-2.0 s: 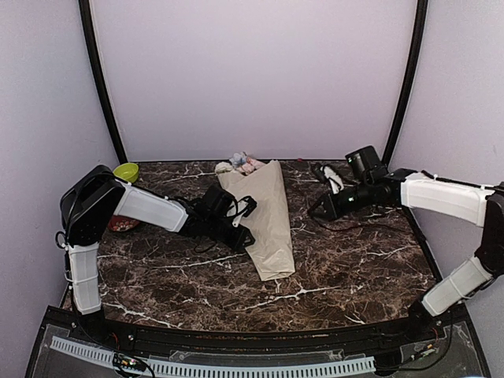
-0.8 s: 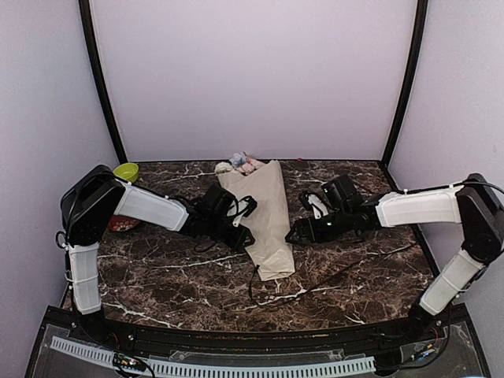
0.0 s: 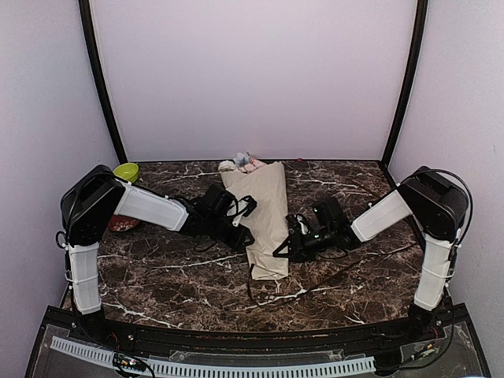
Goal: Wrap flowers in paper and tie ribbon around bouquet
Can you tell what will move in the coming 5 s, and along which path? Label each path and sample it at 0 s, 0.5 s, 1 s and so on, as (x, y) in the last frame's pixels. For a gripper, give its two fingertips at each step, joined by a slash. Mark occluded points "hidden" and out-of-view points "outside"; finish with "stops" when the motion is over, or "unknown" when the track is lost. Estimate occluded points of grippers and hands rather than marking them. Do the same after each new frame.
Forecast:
dark brown ribbon: (329, 279) (329, 279) (329, 279) (328, 279) (324, 274) (310, 246) (272, 233) (252, 231) (247, 230) (256, 232) (263, 233)
robot's left gripper: (245, 237)/(252, 241) (236, 230)/(247, 238) (238, 275)/(248, 289) (250, 278)/(256, 285) (238, 271)/(239, 272) (190, 224)/(191, 224) (150, 167)/(150, 167) (180, 134)/(181, 134) (236, 174)/(236, 175) (273, 229)/(274, 229) (272, 230)/(273, 230)
robot's right gripper: (274, 255)/(276, 257) (276, 257)/(277, 257) (277, 257)/(278, 257) (277, 257)/(278, 257) (277, 253)/(277, 253) (276, 248)/(277, 249) (279, 256)/(280, 256) (277, 259)/(278, 260) (275, 260)/(275, 260) (273, 261)/(278, 262) (302, 218)/(333, 213)

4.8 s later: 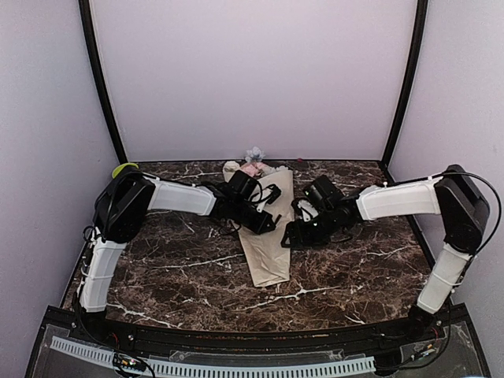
dark brown ribbon: (256, 232) (279, 237) (279, 237) (280, 235) (269, 229) (259, 225) (251, 222) (245, 224) (244, 227) (247, 226) (252, 231)
robot's left gripper: (273, 229)/(273, 229) (272, 229)/(273, 230) (272, 230)/(273, 230) (271, 230)/(271, 231) (267, 234)/(268, 235) (258, 231)/(259, 232) (245, 179)/(245, 179) (261, 146)/(261, 146) (250, 148)/(251, 148) (256, 187)/(256, 187) (254, 212)/(254, 212)
robot's right gripper: (282, 244)/(303, 243) (362, 189)/(382, 192) (358, 207)/(376, 210) (366, 206)/(366, 207) (296, 171)/(297, 171) (265, 218)/(265, 218) (248, 211)/(248, 211) (230, 226)/(231, 226) (231, 230)/(234, 232) (242, 210)/(246, 213) (258, 205)/(263, 208)

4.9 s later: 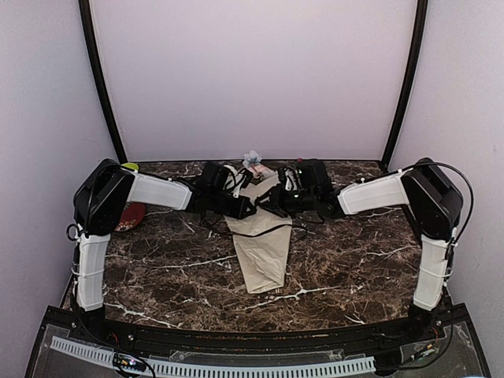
robot's left gripper: (254, 211)/(255, 211) (255, 214)/(256, 214) (291, 195)/(291, 196) (268, 184)/(269, 184) (258, 216)/(259, 216) (255, 221)/(255, 221) (256, 222)/(256, 222) (256, 224)/(256, 224) (253, 224)/(258, 225) (251, 228)/(260, 236) (252, 231)/(258, 242)
robot's right gripper: (256, 203)/(261, 206) (258, 224)/(263, 226) (256, 224)/(261, 227) (255, 225)/(260, 228) (257, 224)/(261, 227) (264, 204)/(269, 207) (253, 207)/(261, 210) (253, 212)/(261, 215) (258, 216)/(258, 217) (269, 220)/(269, 220) (271, 224)/(271, 224)

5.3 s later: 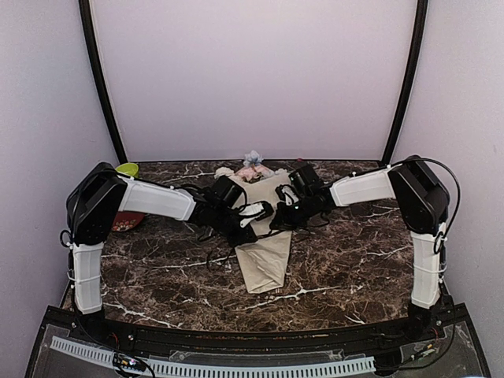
dark brown ribbon: (255, 238) (256, 235) (257, 233) (258, 231) (259, 227) stops
robot's left gripper: (254, 237)/(256, 240) (255, 235)/(255, 235) (261, 225)/(261, 226) (256, 220)/(257, 221) (253, 224)/(253, 224) stops
robot's right gripper: (271, 227)/(271, 227) (272, 231)/(273, 231) (270, 235)/(275, 236) (270, 236)/(275, 237) (273, 229)/(279, 229) (270, 216)/(274, 216) (265, 227)/(265, 227) (266, 215)/(267, 215) (263, 209)/(270, 207) (263, 220)/(270, 216) (263, 220)/(264, 220)

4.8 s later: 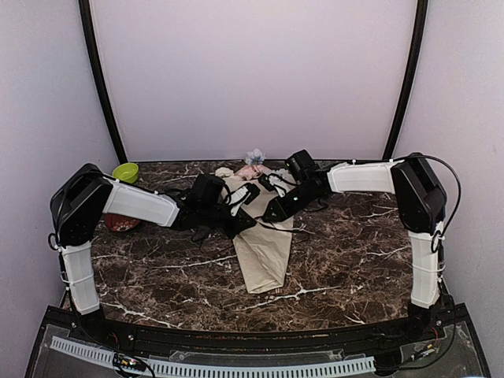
robot's right gripper: (264, 220)/(268, 218) (263, 223)/(263, 223) (264, 234)/(264, 234) (265, 242)/(266, 242) (271, 238)/(278, 238) (272, 223)/(277, 222) (262, 232)/(269, 229) (263, 234)/(266, 233) (266, 233)/(266, 233) (266, 226)/(266, 226) (270, 216)/(270, 216)

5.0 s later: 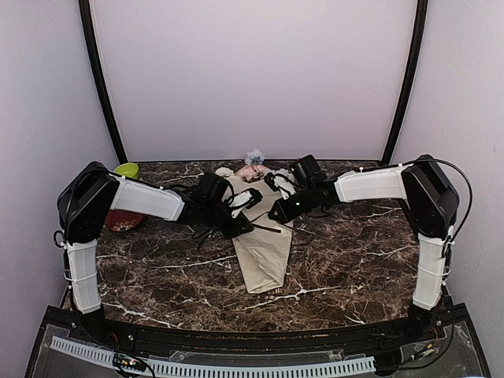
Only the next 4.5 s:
robot's left gripper: (248, 223)/(252, 230) (250, 227)/(250, 228) (250, 227)/(250, 228) (250, 227)/(250, 227) (250, 227)/(250, 228) (250, 227)/(251, 228) (235, 199)/(248, 210) (199, 208)/(210, 213) (200, 216)/(208, 229) (217, 220)/(220, 236)
robot's right gripper: (270, 216)/(270, 216) (269, 215)/(273, 213) (271, 213)/(283, 207) (275, 224)/(280, 221) (271, 234)/(277, 230) (274, 232)/(274, 232) stops

